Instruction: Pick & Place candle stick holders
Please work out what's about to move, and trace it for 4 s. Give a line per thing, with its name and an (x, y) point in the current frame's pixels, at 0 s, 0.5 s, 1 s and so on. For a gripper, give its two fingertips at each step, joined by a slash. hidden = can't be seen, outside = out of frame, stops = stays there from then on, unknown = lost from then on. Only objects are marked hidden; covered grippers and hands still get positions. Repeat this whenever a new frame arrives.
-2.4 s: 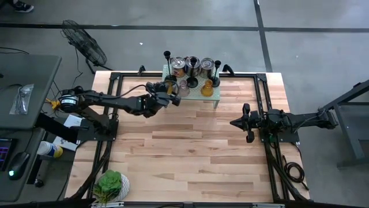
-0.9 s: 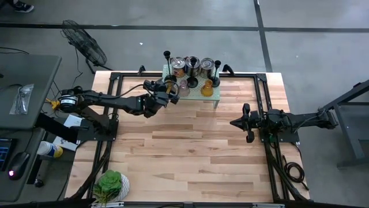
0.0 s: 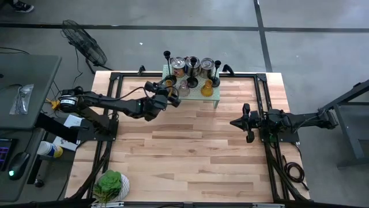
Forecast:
robot's left gripper: (165, 79)/(174, 84) (162, 80)/(172, 86) (174, 105)/(177, 116) (156, 110)/(156, 120) (147, 111)/(146, 121) (144, 111)/(143, 120) (146, 110)/(146, 119) (147, 113)/(147, 123) (147, 112)/(147, 123)

